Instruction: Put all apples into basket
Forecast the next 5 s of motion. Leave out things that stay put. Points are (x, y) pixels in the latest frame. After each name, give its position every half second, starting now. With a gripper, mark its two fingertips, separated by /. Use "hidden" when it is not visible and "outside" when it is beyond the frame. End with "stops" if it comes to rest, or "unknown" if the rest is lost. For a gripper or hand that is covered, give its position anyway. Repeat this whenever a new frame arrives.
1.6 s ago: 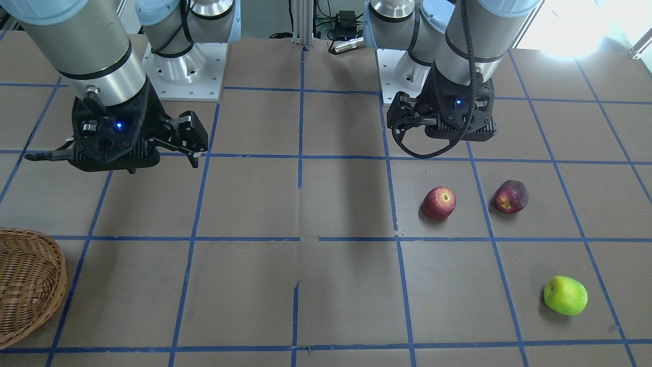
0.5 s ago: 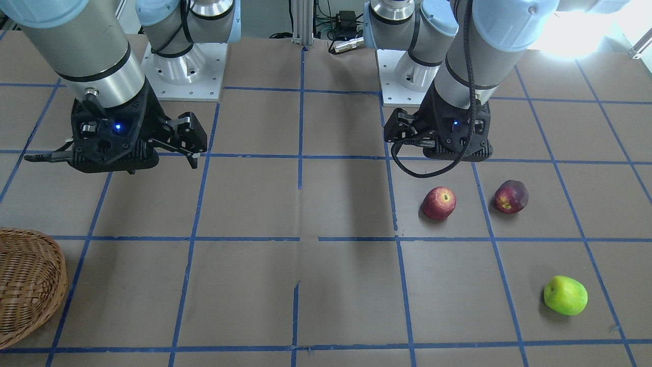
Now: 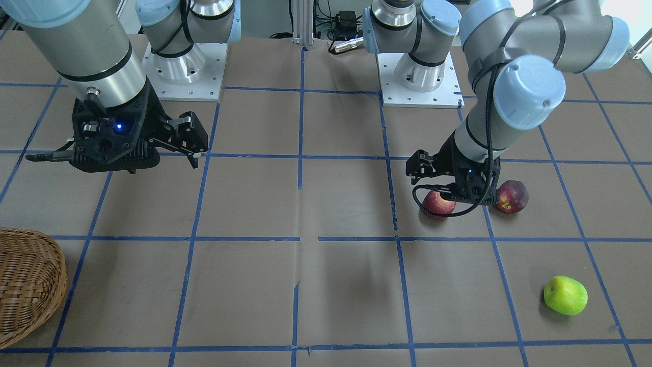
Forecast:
red apple: (439, 203) (441, 204) (442, 206) (424, 208) (346, 212) (304, 216) (286, 222) stops
robot's left gripper: (455, 185)/(414, 179) (466, 202)/(432, 199) (461, 203)/(429, 201) (453, 207)/(426, 206) (369, 208)/(339, 209) (303, 208)/(273, 209) (314, 211)/(276, 209) (435, 225)/(398, 217) (516, 209)/(481, 194) (541, 194)/(509, 177) (537, 200)/(506, 183)
robot's right gripper: (194, 163)/(138, 168) (195, 163)/(139, 168) (196, 165)/(140, 170) (194, 165)/(138, 170) (196, 164)/(140, 169) (197, 164)/(140, 169) (197, 165)/(140, 170) (201, 170)/(146, 176) (255, 196)/(209, 204) (296, 209)/(258, 214) (303, 214)/(267, 218)

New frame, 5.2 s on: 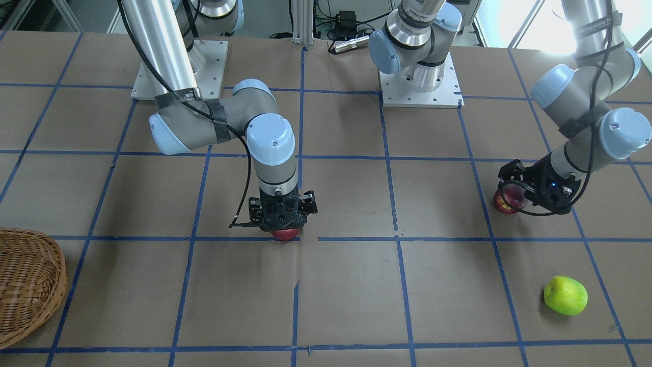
red apple: (285, 222) (234, 230) (183, 239) (90, 254) (15, 266) hidden hidden hidden hidden hidden hidden
dark purple-red apple: (510, 197) (510, 197) (509, 197) (470, 206) (397, 218) (323, 219) (285, 220) (284, 221) (284, 221) (283, 222) (277, 224)
robot's left gripper: (532, 203)/(500, 187) (525, 202)/(493, 187) (522, 203)/(494, 190) (504, 208)/(475, 197) (394, 224)/(363, 214) (315, 222)/(285, 213) (301, 221)/(266, 212) (357, 221)/(316, 213) (507, 238)/(464, 225) (579, 266)/(537, 251) (595, 299)/(553, 283)
robot's right gripper: (303, 219)/(268, 222) (299, 224)/(269, 227) (245, 235)/(210, 239) (116, 240)/(77, 250) outside outside outside (29, 259)/outside (187, 240)/(139, 251) (285, 218)/(245, 216) (297, 220)/(262, 214)

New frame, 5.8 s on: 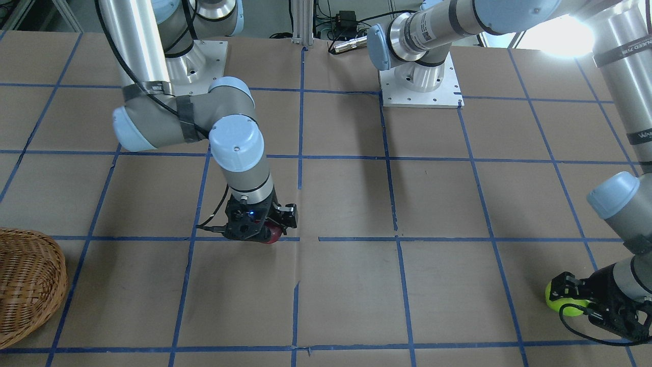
dark purple-red apple: (268, 227) (120, 241) (19, 264) (8, 303) (4, 315) stops
green apple: (565, 296) (489, 268) (403, 243) (301, 220) (270, 214) (269, 215) (269, 217) (269, 217) (269, 217) (264, 220) (258, 225)
robot's left gripper: (585, 311)/(553, 297) (548, 291)/(518, 280) (392, 249)/(361, 244) (291, 216)/(262, 214) (290, 218)/(253, 219) (331, 219)/(287, 216) (438, 176)/(387, 168) (452, 158)/(403, 151) (462, 160)/(412, 154) (461, 165)/(412, 159) (461, 166)/(412, 160)
robot's right gripper: (284, 231)/(254, 228) (154, 244)/(116, 243) (24, 263)/outside (2, 262)/outside (39, 255)/outside (164, 229)/(117, 238) (251, 210)/(210, 215) (269, 205)/(230, 209) (279, 207)/(242, 209) (289, 212)/(254, 215) (280, 219)/(252, 222)

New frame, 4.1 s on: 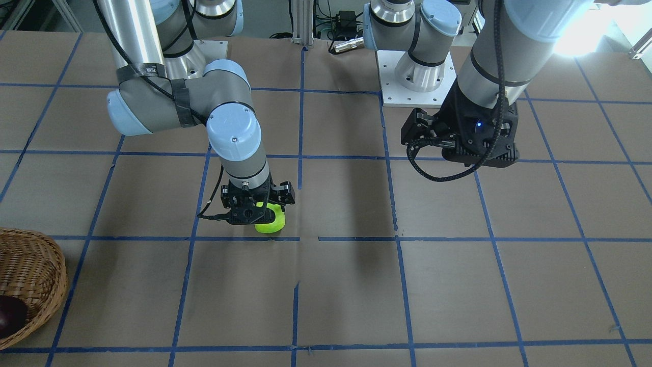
green apple: (269, 217) (263, 221) (248, 227) (129, 248) hidden hidden hidden hidden (10, 275) stops
robot's left gripper: (462, 162)/(412, 156) (461, 165)/(412, 159) (461, 165)/(412, 160) (456, 163)/(407, 158) (456, 156)/(406, 152) (464, 148)/(412, 144) (468, 147)/(415, 143) stops
robot's right gripper: (282, 208)/(245, 210) (290, 214)/(256, 217) (269, 224)/(239, 225) (161, 242)/(125, 247) (41, 261)/outside outside outside outside (16, 220)/outside (136, 155)/(78, 159) (201, 122)/(146, 124)

